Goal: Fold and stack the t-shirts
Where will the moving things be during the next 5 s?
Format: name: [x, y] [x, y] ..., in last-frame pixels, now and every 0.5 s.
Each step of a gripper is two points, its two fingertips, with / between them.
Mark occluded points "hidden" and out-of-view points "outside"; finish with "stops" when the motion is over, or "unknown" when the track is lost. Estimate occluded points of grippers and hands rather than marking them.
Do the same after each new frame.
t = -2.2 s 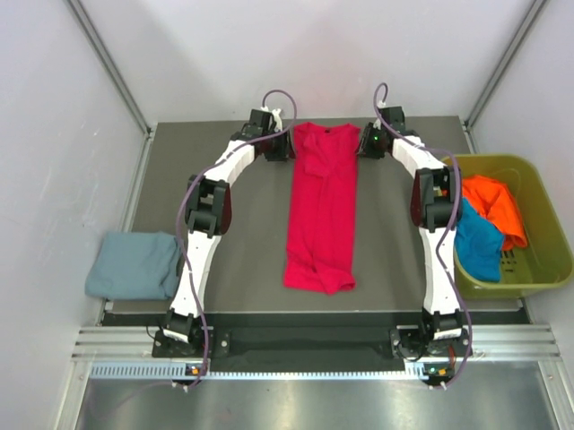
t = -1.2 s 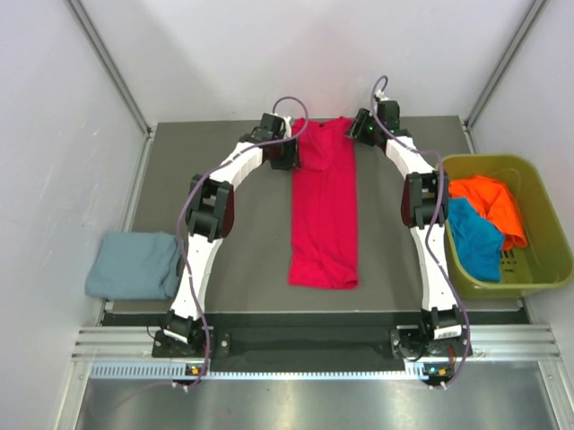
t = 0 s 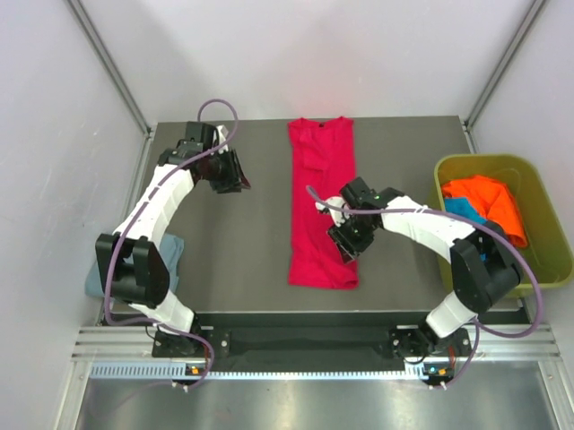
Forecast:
robot's left gripper: [242, 190]/[250, 187] [241, 190]/[249, 187] [236, 191]/[245, 187] [236, 192]/[244, 188] [236, 193]/[244, 188] [238, 192]/[245, 187] [239, 191]/[247, 185] [244, 226]/[254, 219] [263, 251]/[273, 246] [277, 265]/[286, 261] [286, 269]/[296, 265]
robot's right gripper: [345, 261]/[352, 254] [334, 273]/[339, 265] [333, 281]/[338, 274] [332, 283]/[336, 276] [334, 280]/[335, 278] [324, 281]/[325, 281] [315, 286]/[321, 273] [346, 242]/[359, 241] [344, 270]/[353, 278] [352, 282]/[362, 289] [351, 283]/[361, 289]

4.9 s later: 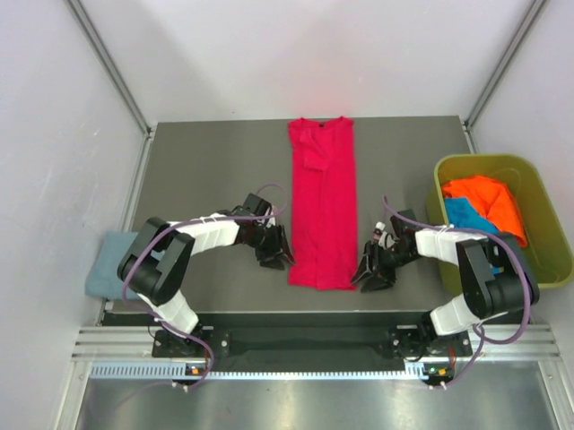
red t-shirt: [324, 204] [324, 204] [324, 203] [324, 199] [324, 177] [323, 170] stops
robot's left gripper: [285, 268]/[295, 264] [289, 275]/[299, 272] [294, 280]/[294, 280] [297, 263]/[297, 263] [310, 207]/[310, 207] [300, 194]/[300, 194] [296, 170]/[296, 170] [300, 167]/[300, 167] [301, 167]/[301, 167] [287, 165]/[300, 163] [277, 197]/[291, 193]
robot's right gripper: [352, 283]/[362, 289] [349, 281]/[358, 287] [350, 283]/[350, 283] [352, 273]/[352, 273] [351, 225]/[351, 225] [350, 197]/[350, 197] [343, 178]/[343, 178] [343, 176]/[343, 176] [347, 175]/[347, 175] [347, 172]/[357, 175] [359, 199]/[368, 204]

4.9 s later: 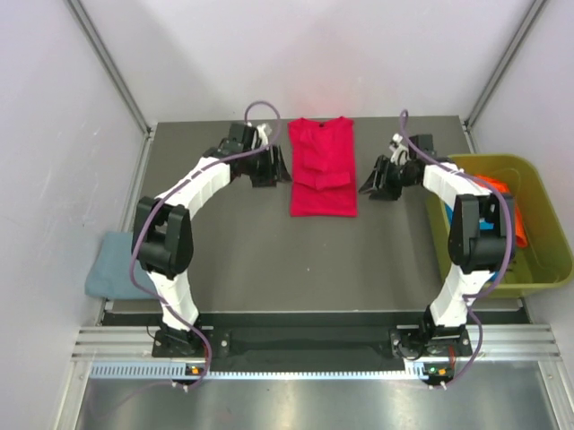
red t-shirt: [323, 168] [323, 168] [323, 168] [323, 168] [320, 170] [314, 186] [314, 193] [314, 190] stops
robot's left gripper: [277, 185]/[292, 182] [280, 216]/[295, 210] [290, 215]/[301, 210] [296, 217]/[298, 216] [294, 202]/[294, 202] [286, 204]/[286, 204] [280, 213]/[280, 213] [281, 174]/[281, 174] [278, 173]/[278, 173] [260, 167]/[277, 166] [266, 205]/[282, 199]
robot's right gripper: [360, 193]/[369, 198] [356, 210]/[365, 216] [349, 208]/[358, 214] [346, 211]/[350, 214] [350, 211]/[350, 211] [357, 201]/[357, 201] [351, 204]/[351, 204] [343, 167]/[344, 167] [338, 165]/[338, 165] [338, 159]/[347, 160] [330, 178]/[337, 181]

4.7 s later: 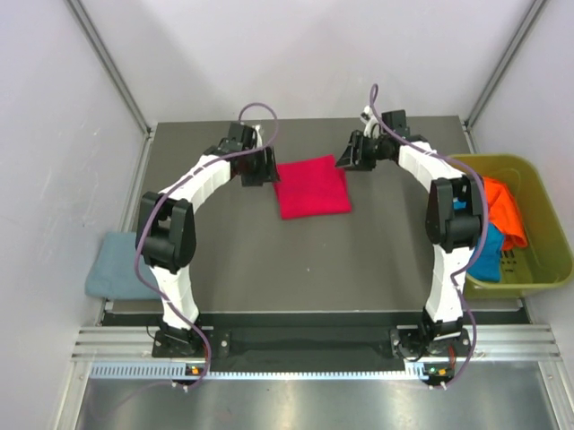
red t-shirt: [312, 188] [312, 188] [312, 188] [312, 189] [287, 192] [252, 207] [212, 226] [186, 233] [172, 249] [159, 253] [151, 259]
robot's left gripper: [263, 184]/[280, 181] [272, 211]/[285, 203] [279, 208]/[288, 202] [288, 210]/[290, 208] [279, 200]/[279, 200] [233, 209]/[233, 209] [190, 218]/[190, 218] [169, 225]/[169, 225] [146, 242]/[146, 242] [130, 247]/[130, 247] [115, 257]/[115, 257]
robot's right gripper: [335, 167]/[343, 170] [324, 182]/[331, 184] [324, 184]/[332, 187] [324, 190]/[332, 193] [326, 187]/[334, 189] [349, 173]/[358, 176] [355, 178]/[364, 179] [354, 180]/[363, 181] [354, 181]/[363, 182] [352, 181]/[361, 183] [348, 184]/[357, 185]

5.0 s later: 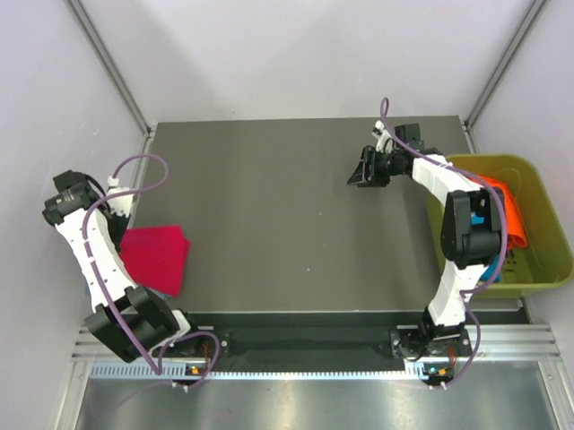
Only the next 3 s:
red t-shirt: [151, 260] [144, 263] [135, 267] [130, 268] stops
robot's left gripper: [115, 257]/[115, 257] [101, 272]/[101, 272] [89, 269]/[89, 269] [68, 264]/[96, 265] [133, 164]/[166, 166] [184, 114]/[213, 111] [261, 127]/[290, 139]
robot's right gripper: [348, 184]/[357, 185] [348, 184]/[357, 185] [346, 185]/[355, 186] [343, 186]/[352, 187] [345, 178]/[357, 179] [389, 113]/[424, 111] [403, 118]/[438, 119]

